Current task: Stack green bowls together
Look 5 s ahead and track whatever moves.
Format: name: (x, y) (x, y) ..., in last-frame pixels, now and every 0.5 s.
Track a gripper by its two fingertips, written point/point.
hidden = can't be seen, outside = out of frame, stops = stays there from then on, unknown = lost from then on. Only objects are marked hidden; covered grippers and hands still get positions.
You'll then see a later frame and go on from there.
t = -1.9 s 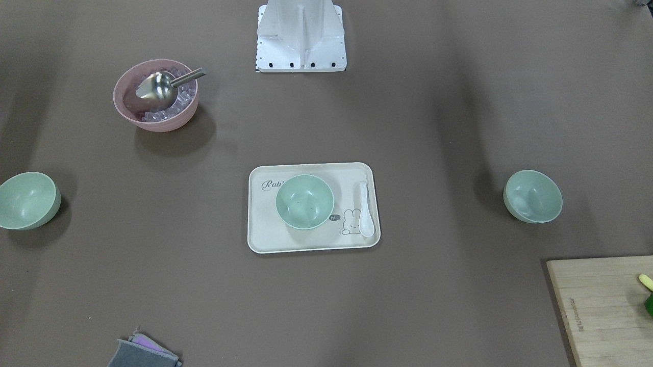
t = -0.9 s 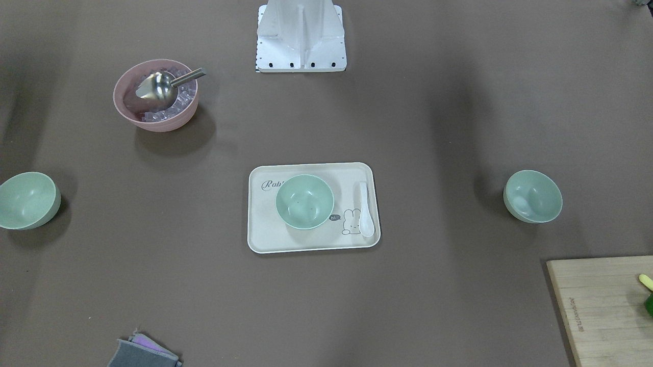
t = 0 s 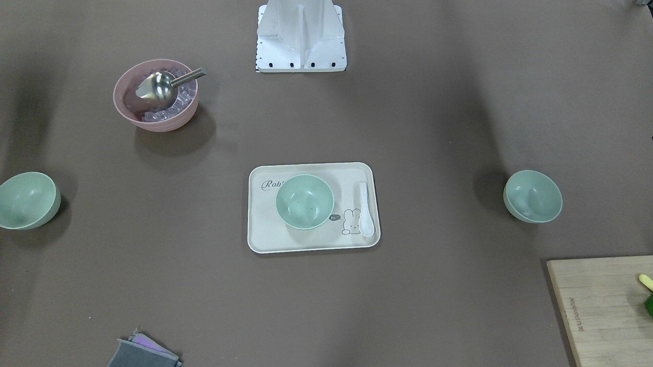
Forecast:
green bowl: (533, 197) (533, 197) (533, 197) (533, 197) (533, 197) (522, 191) (506, 184) (438, 182) (369, 181) (306, 181) (305, 186)
robot's left gripper: outside (632, 183)/(595, 167) (573, 202)/(541, 193) (569, 207)/(544, 200) (566, 207)/(548, 201) (554, 205)/(552, 204) (536, 195)/(535, 195) (450, 167)/(449, 166) (374, 170)/(373, 170) (337, 184)/(336, 184) (334, 196)/(333, 196)

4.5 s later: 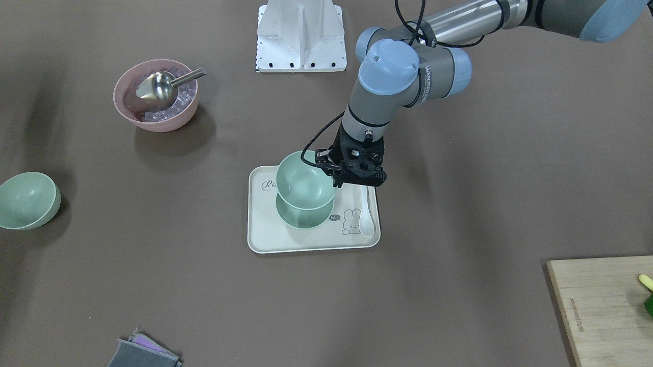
green bowl: (306, 180) (305, 186) (303, 191) (302, 196) stops
robot's left gripper: (339, 183)/(337, 183) (334, 196)/(333, 196) (333, 197)/(332, 197) (332, 197)/(331, 197) (332, 197)/(331, 197) (333, 198)/(332, 197) (333, 198)/(332, 198) (335, 200)/(333, 200) (334, 200)/(333, 200) (334, 199)/(332, 199) (354, 199)/(327, 195)

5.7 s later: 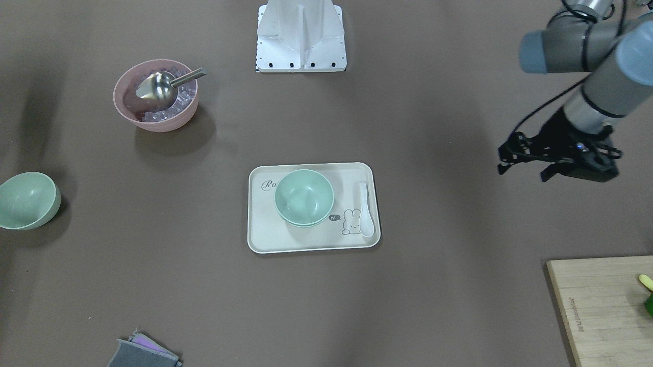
green bowl: (28, 201) (28, 201) (28, 201) (28, 202) (28, 204) (33, 205) (107, 211) (193, 218) (245, 209) (290, 197) (310, 191)
robot's left gripper: (539, 179)/(500, 171) (608, 166)/(576, 167) (611, 157)/(579, 157) (612, 153)/(580, 152) (612, 152)/(580, 151) (612, 152)/(580, 151) (611, 150)/(580, 149) (612, 149)/(581, 148) (622, 153)/(589, 153) stops
robot's right gripper: outside outside (5, 201)/outside (3, 206)/outside (0, 209)/outside (3, 210)/(0, 210) (61, 222)/(59, 222) (168, 225)/(166, 225) (237, 212)/(235, 212) (277, 195)/(275, 195) (283, 191)/(281, 191)

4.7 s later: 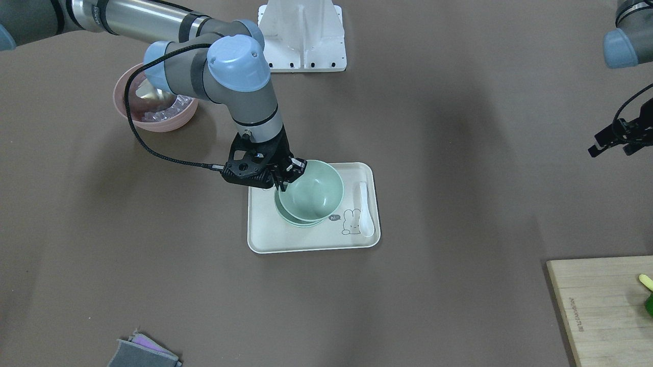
robot's left gripper: (625, 153)/(592, 154) (625, 153)/(592, 154) (624, 153)/(591, 154) (624, 152)/(591, 153) (624, 152)/(591, 153) (624, 152)/(591, 153) (624, 152)/(591, 153) (624, 152)/(591, 153) (625, 152)/(592, 153) (639, 147)/(604, 147) outside
robot's right gripper: (283, 191)/(281, 191) (280, 192)/(278, 192) (278, 191)/(276, 191) (277, 191)/(275, 190) (278, 191)/(276, 190) (278, 191)/(276, 191) (278, 191)/(276, 191) (282, 193)/(271, 191) (294, 193)/(257, 187) (244, 192)/(204, 191) (162, 193)/(117, 198)

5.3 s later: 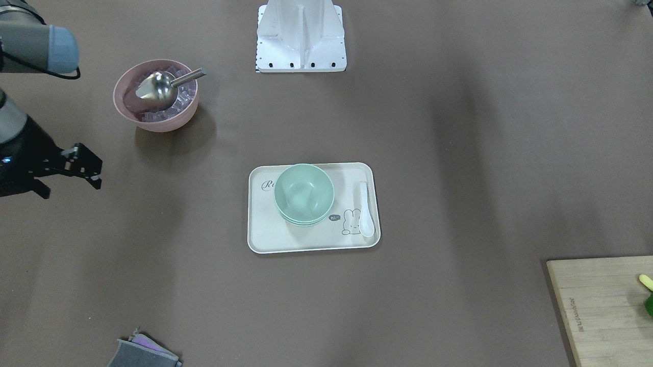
robot's right gripper: (98, 187)/(51, 195) outside outside outside outside outside outside outside outside outside outside

